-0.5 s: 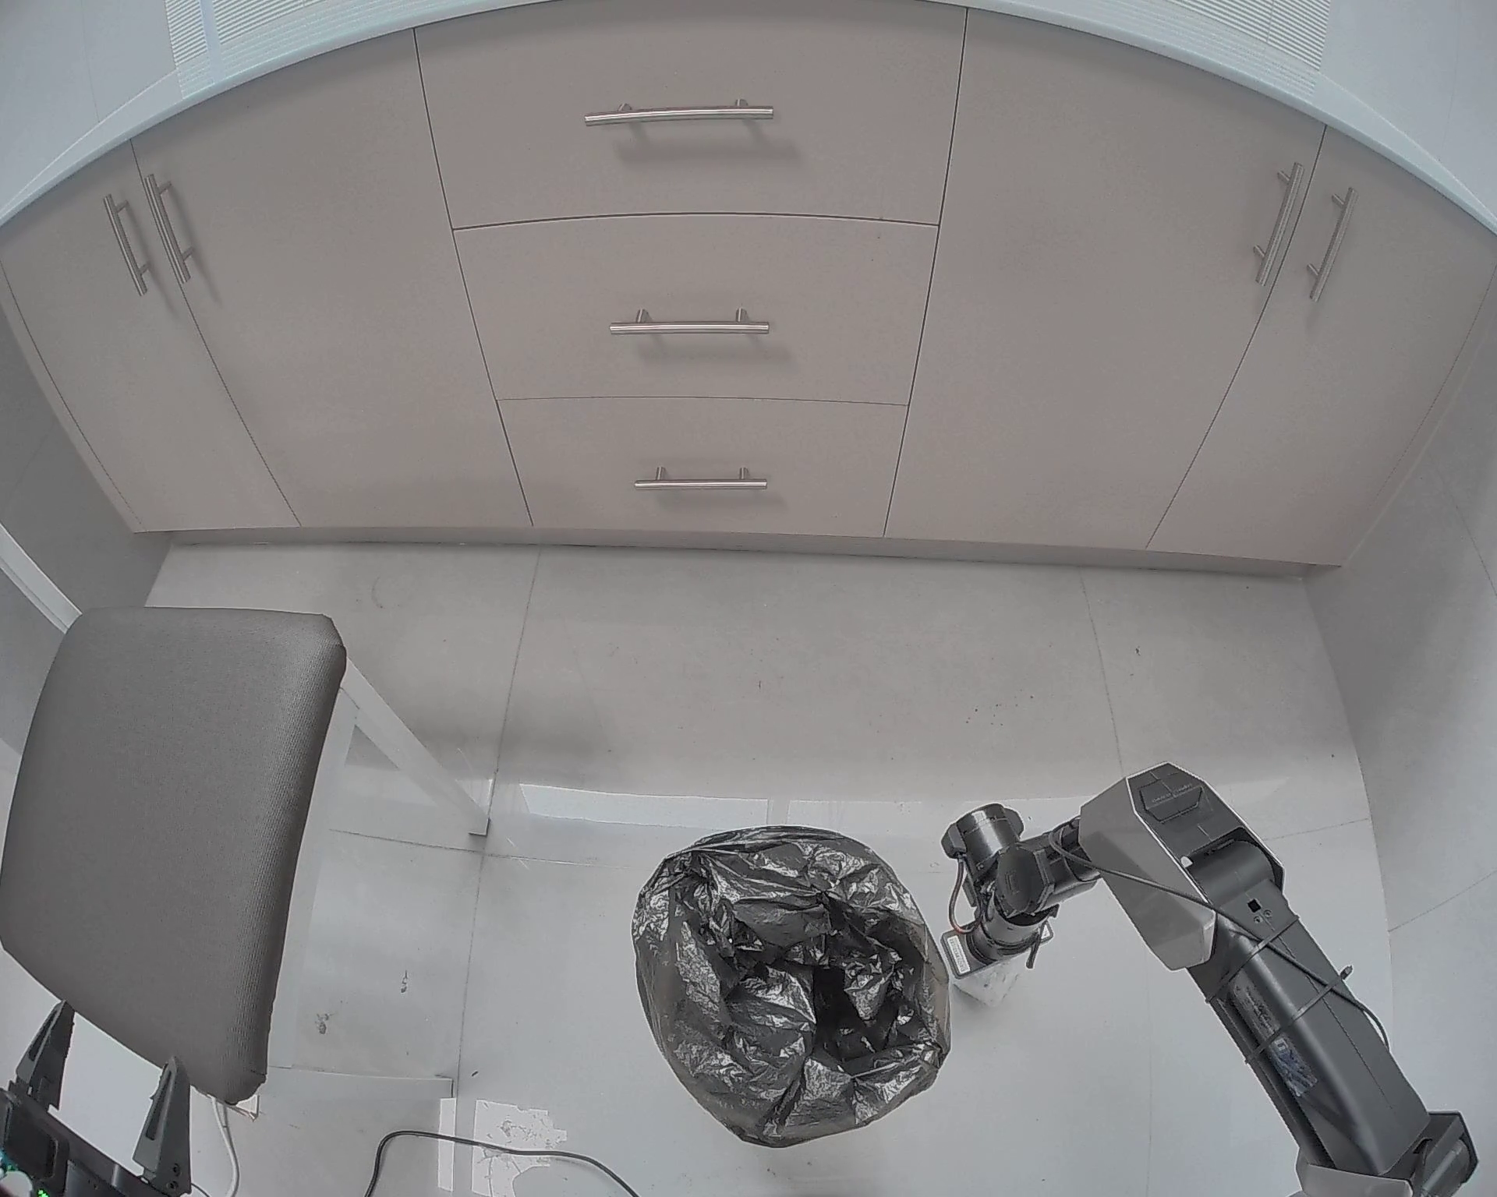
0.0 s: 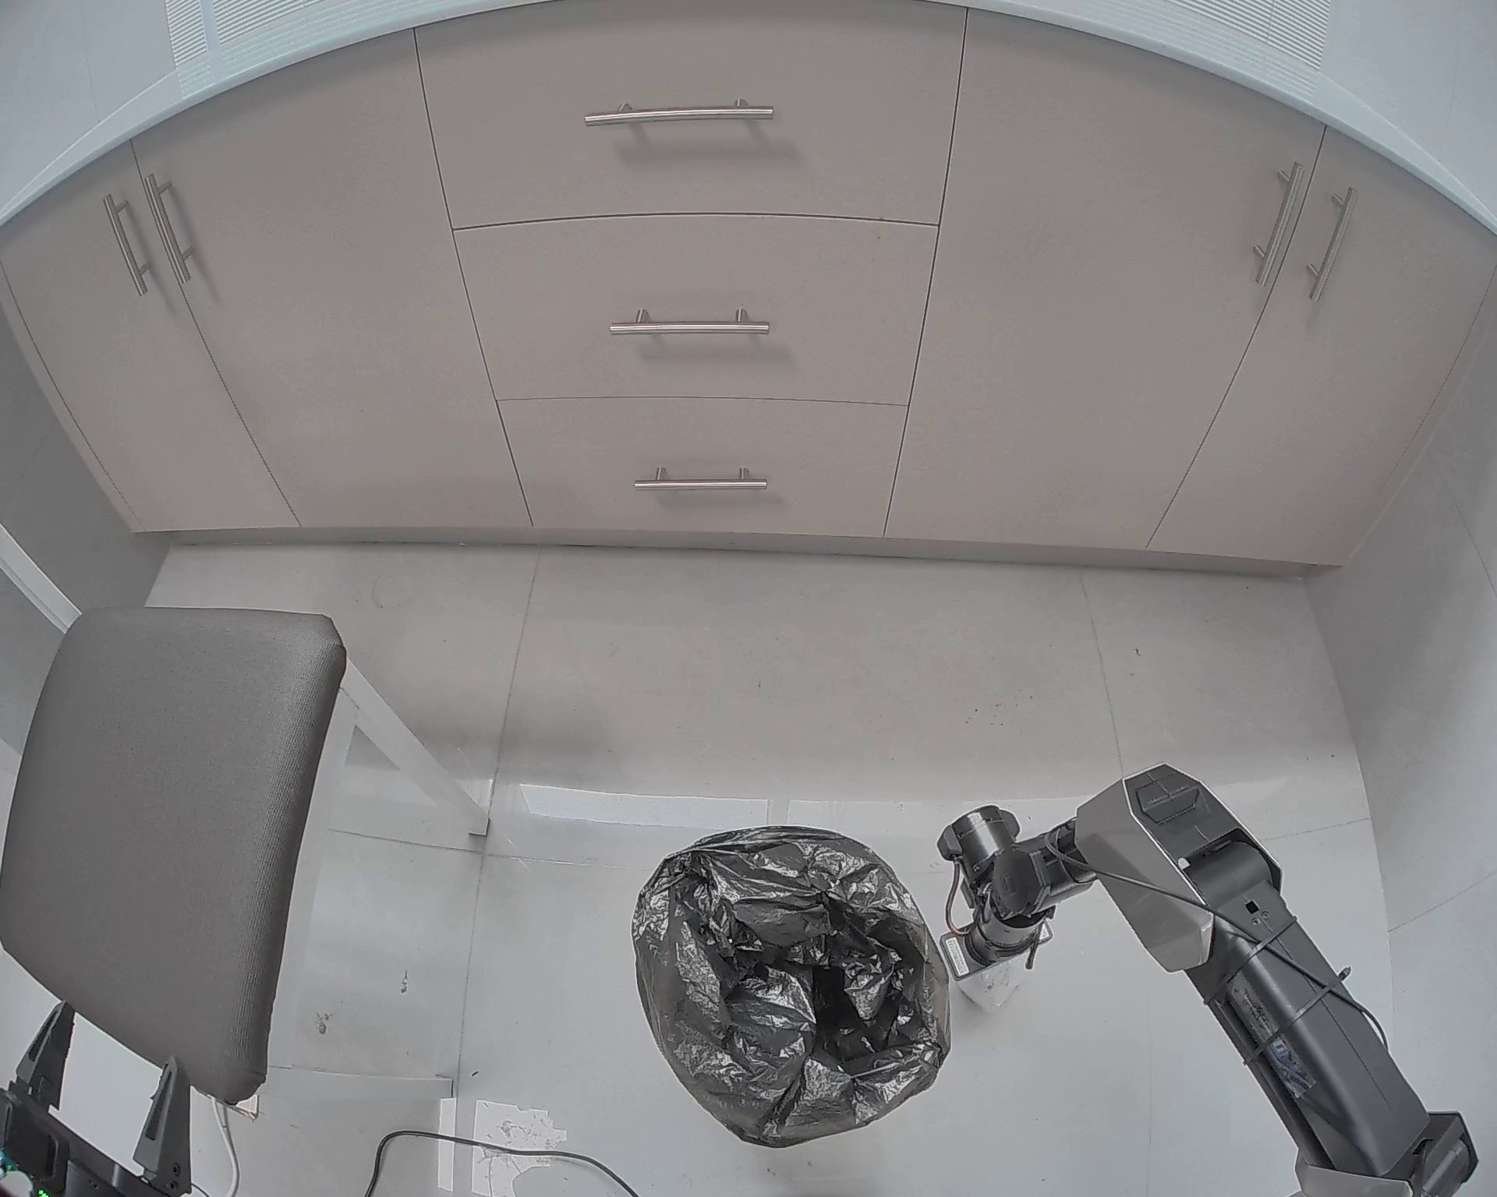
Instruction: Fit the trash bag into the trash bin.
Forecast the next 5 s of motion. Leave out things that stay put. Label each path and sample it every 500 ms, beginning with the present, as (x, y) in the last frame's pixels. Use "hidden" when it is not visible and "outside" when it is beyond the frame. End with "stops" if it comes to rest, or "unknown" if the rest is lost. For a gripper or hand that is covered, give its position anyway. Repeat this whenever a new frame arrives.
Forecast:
small white piece of trash: (989, 977) (975, 916) (960, 854) (878, 870) (822, 943) (816, 978) (816, 994) (795, 987) (812, 987) stops
robot's right gripper: (990, 954) (1013, 966) (979, 826) (857, 825) (806, 901) (796, 949) (797, 964) (789, 961) (786, 964) (781, 936) (864, 859)

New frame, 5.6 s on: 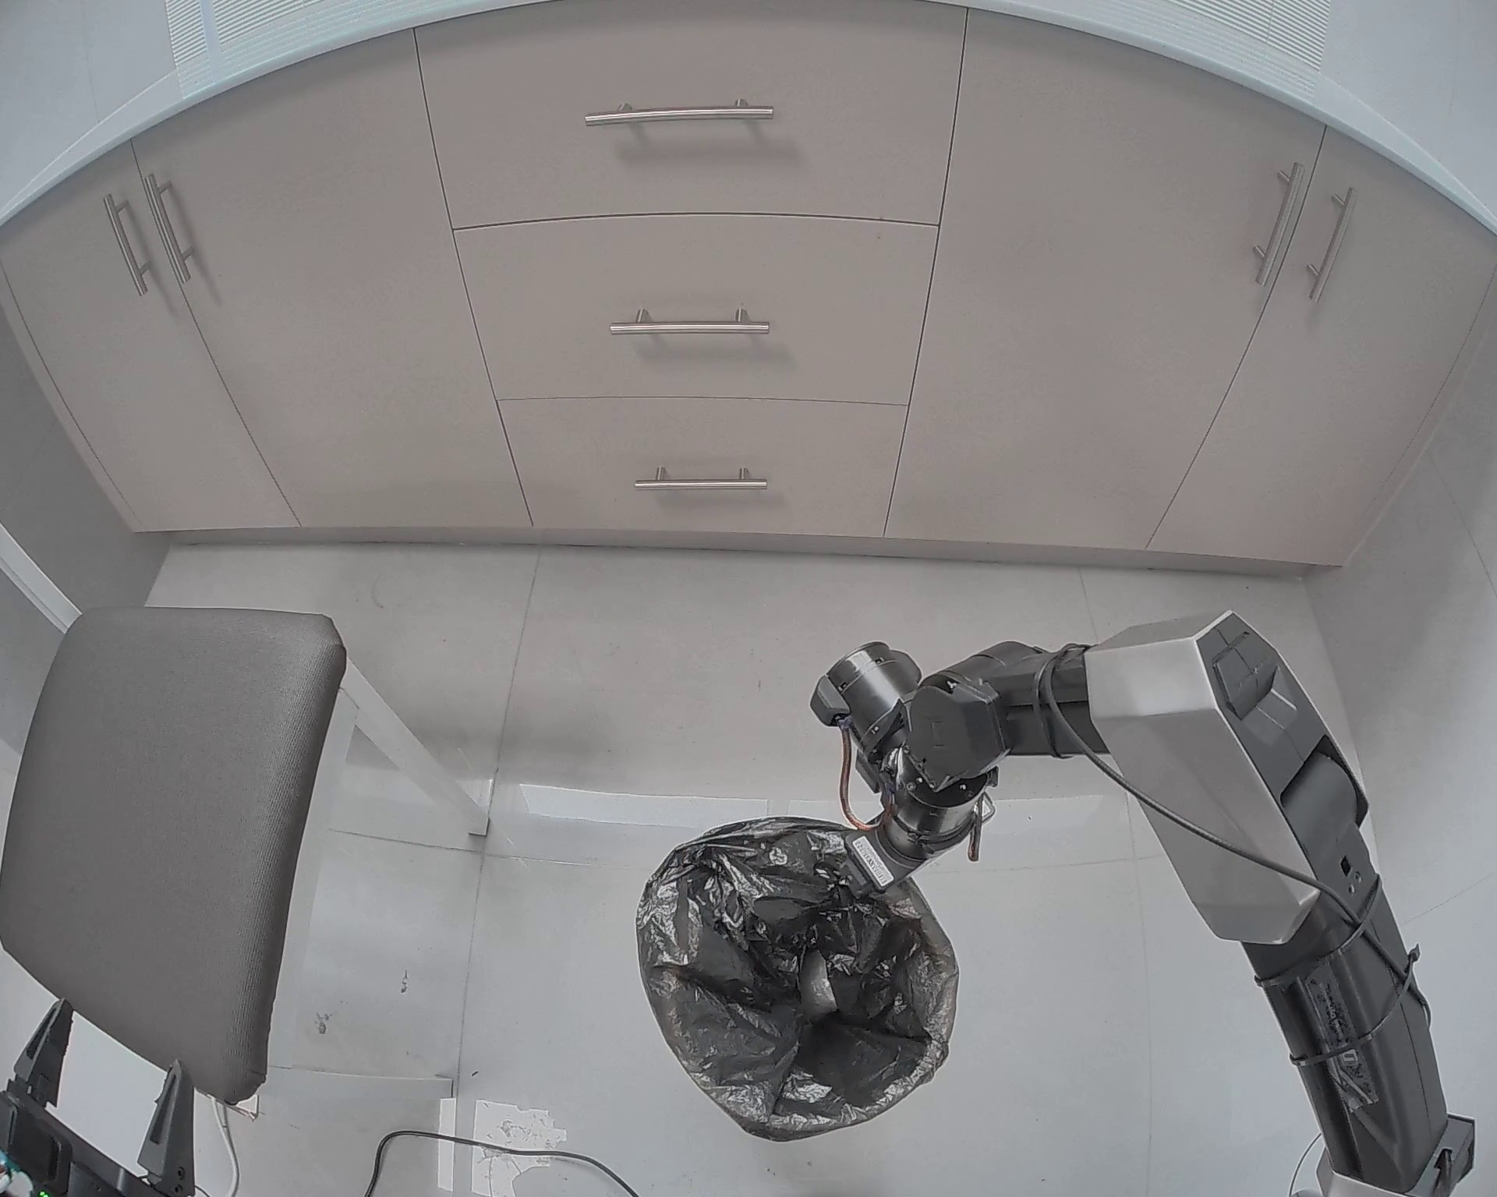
robot's right gripper: (916, 848) (922, 836) (937, 817) (958, 832) (997, 794) (1199, 629) outside outside stops

